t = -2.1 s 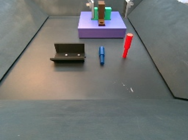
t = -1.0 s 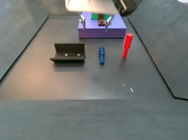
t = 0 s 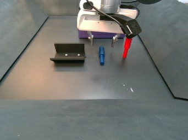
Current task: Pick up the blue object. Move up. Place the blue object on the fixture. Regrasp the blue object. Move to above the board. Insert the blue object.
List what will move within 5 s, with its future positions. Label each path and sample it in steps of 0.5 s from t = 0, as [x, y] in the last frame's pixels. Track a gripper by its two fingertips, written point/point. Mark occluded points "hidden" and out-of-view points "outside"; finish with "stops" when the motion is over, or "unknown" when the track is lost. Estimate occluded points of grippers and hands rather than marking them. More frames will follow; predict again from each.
blue peg: [102, 55] [102, 55] [102, 55] [103, 56] [104, 55] [104, 54] [105, 53] [105, 46] [102, 45] [92, 43] [79, 36]
gripper: [92, 44]/[111, 46] [92, 48]/[111, 49] [93, 49]/[111, 50] [93, 50]/[112, 51] [98, 49]/[106, 50] [99, 49]/[107, 50] [98, 50]/[107, 51] [99, 42]/[108, 42] [96, 40]/[105, 41] [87, 37]/[95, 38] [76, 29]/[85, 31]

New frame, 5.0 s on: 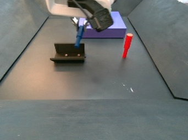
blue peg: [79, 36] [72, 36] [67, 37] [67, 41] [68, 44] [69, 45] stops
gripper: [76, 29]/[85, 31] [68, 27]/[77, 29] [60, 30]/[70, 31] [57, 34]/[67, 35] [61, 35]/[71, 36] [63, 36]/[73, 37] [64, 37]/[73, 38] [55, 32]/[77, 35] [52, 27]/[75, 30] [50, 31]/[73, 32] [54, 28]/[76, 29]

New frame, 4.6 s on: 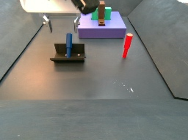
gripper: [50, 31]/[74, 31] [54, 28]/[77, 29] [59, 26]/[81, 28] [58, 36]/[80, 39] [58, 39]/[79, 41] [58, 39]/[80, 42] [60, 38]/[81, 40] [62, 40]/[82, 42] [68, 40]/[77, 41] stops

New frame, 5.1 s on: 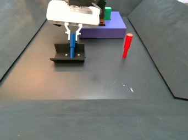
blue peg: [72, 45] [70, 38] hidden hidden hidden hidden hidden hidden [103, 1] stops
gripper: [67, 40]/[77, 41] [66, 36]/[75, 37] outside outside outside outside outside outside outside outside outside

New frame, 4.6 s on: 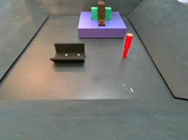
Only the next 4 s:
blue peg: [103, 1] [102, 1] [101, 2] [100, 2] [100, 2] [100, 3] [100, 5] [100, 7] [100, 7]
gripper: outside outside outside outside outside outside outside [95, 3]/[102, 3] [95, 3]/[102, 3]

